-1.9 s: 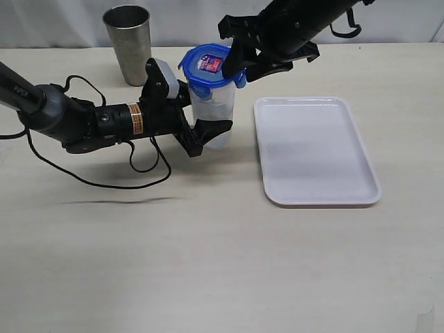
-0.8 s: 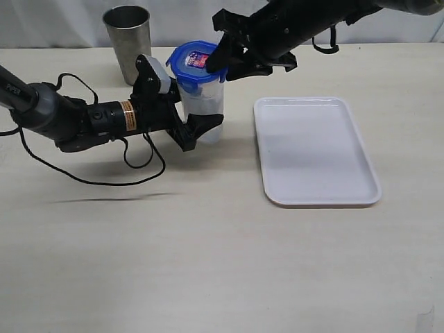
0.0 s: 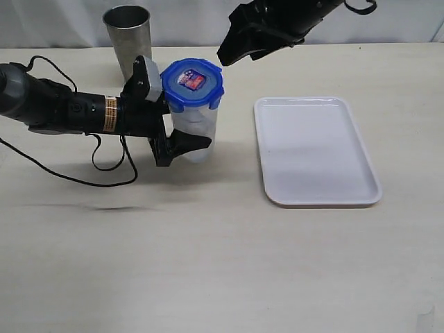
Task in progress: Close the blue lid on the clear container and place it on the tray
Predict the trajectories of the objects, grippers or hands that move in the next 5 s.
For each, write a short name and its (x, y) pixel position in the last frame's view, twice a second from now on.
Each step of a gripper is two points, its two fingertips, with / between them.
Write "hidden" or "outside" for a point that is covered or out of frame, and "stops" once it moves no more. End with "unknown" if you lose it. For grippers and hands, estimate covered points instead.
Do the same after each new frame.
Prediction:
clear plastic container: (194, 118) (199, 129) (198, 129) (196, 130) (194, 130) (191, 130) (190, 130) (188, 131) (187, 118) (199, 123) (203, 133)
blue snap-lock lid: (192, 83) (195, 102) (193, 104) (190, 107) (187, 108) (185, 109) (183, 111) (183, 115) (192, 101) (207, 114) (216, 131)
robot's left gripper: (202, 110)/(211, 144) (213, 117)/(213, 159) (213, 116)/(213, 157) (211, 115)/(212, 156) (209, 117)/(209, 158) (208, 117)/(208, 158) (208, 118)/(207, 159) (208, 120)/(205, 163) (196, 105)/(195, 147) (210, 114)/(207, 157) (221, 121)/(214, 165)
robot's right gripper: (221, 57)/(249, 56) (219, 70)/(240, 61) (199, 98)/(219, 81) (197, 98)/(215, 84) (195, 99)/(203, 94) (193, 104)/(200, 101) (190, 106)/(198, 102) (191, 115)/(202, 109) (218, 121)/(230, 99) (217, 94)/(220, 57) (212, 116)/(205, 83)

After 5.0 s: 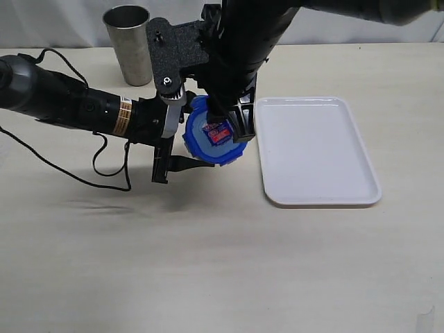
clear plastic container: (203, 133) (204, 136) (204, 139) (205, 135) (208, 128) (211, 121) (212, 116) (211, 112) stops
blue snap-lock lid: (216, 131) (218, 137) (218, 142) (217, 132) (215, 113) (214, 94) (212, 81) (209, 72) (208, 69) stops
robot's left gripper: (221, 121)/(214, 165) (220, 123)/(212, 166) (220, 121)/(211, 165) (219, 121)/(210, 166) (222, 111)/(220, 155) (225, 94)/(232, 135) (222, 95)/(234, 128) (219, 91)/(233, 121) stops
robot's right gripper: (212, 116)/(205, 83) (215, 131)/(205, 102) (213, 136)/(204, 109) (210, 138)/(202, 114) (206, 102)/(206, 79) (205, 54)/(214, 34) outside outside outside outside outside

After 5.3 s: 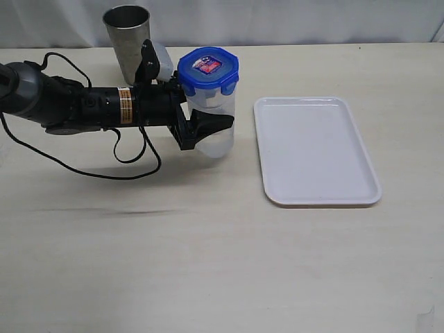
clear plastic container: (211, 111) (211, 111) (211, 110) (210, 110) (210, 109) (210, 109) (216, 104) (251, 83) (259, 65) (276, 71) (302, 89)
blue snap-lock lid: (208, 69) (208, 68) (208, 68) (207, 68) (207, 67) (207, 66) (217, 67) (269, 71) (295, 78) (319, 97) (344, 115)
robot's left gripper: (218, 91)/(233, 121) (218, 91)/(233, 120) (218, 91)/(233, 120) (217, 91)/(233, 120) (217, 90)/(233, 119) (217, 90)/(233, 119) (216, 89)/(232, 117) (253, 64)/(270, 101) (261, 36)/(244, 79) (299, 54)/(271, 93) (320, 69)/(290, 106)

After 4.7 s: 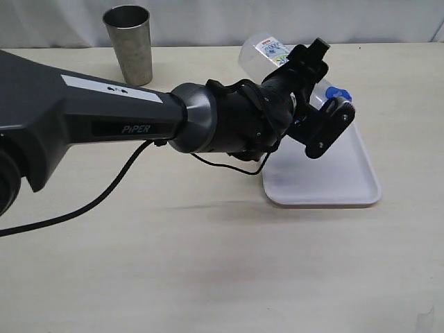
clear plastic container: (290, 79) (309, 95) (349, 75) (366, 83) (343, 117) (341, 120) (339, 121) (336, 120) (334, 119) (332, 117) (328, 113)
blue snap-lock lid: (332, 108) (352, 119) (381, 45) (373, 37) (355, 77) (353, 81) (351, 83) (348, 83) (346, 82) (343, 80) (338, 75)
robot's left gripper: (313, 65)/(284, 103) (332, 80)/(309, 122) (346, 53)/(371, 96) (365, 65)/(398, 94) (344, 98)/(373, 126) (341, 104)/(369, 133) (332, 99)/(367, 135) (326, 96)/(365, 136) (319, 92)/(358, 133) (306, 98)/(342, 139) (291, 99)/(329, 138)

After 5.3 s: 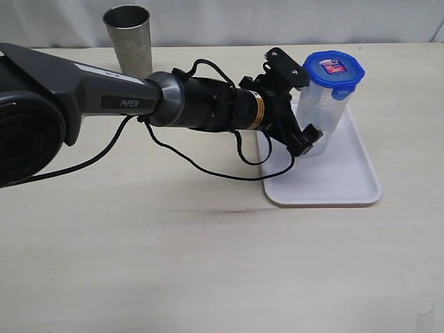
clear plastic container: (323, 109) (316, 101) stops
blue snap-lock lid: (333, 71) (325, 62) stops
robot's left gripper: (284, 98)/(321, 136) (251, 97)/(289, 132) (205, 85)/(245, 120) (205, 8)/(260, 35) outside/(248, 19) outside outside outside outside outside outside

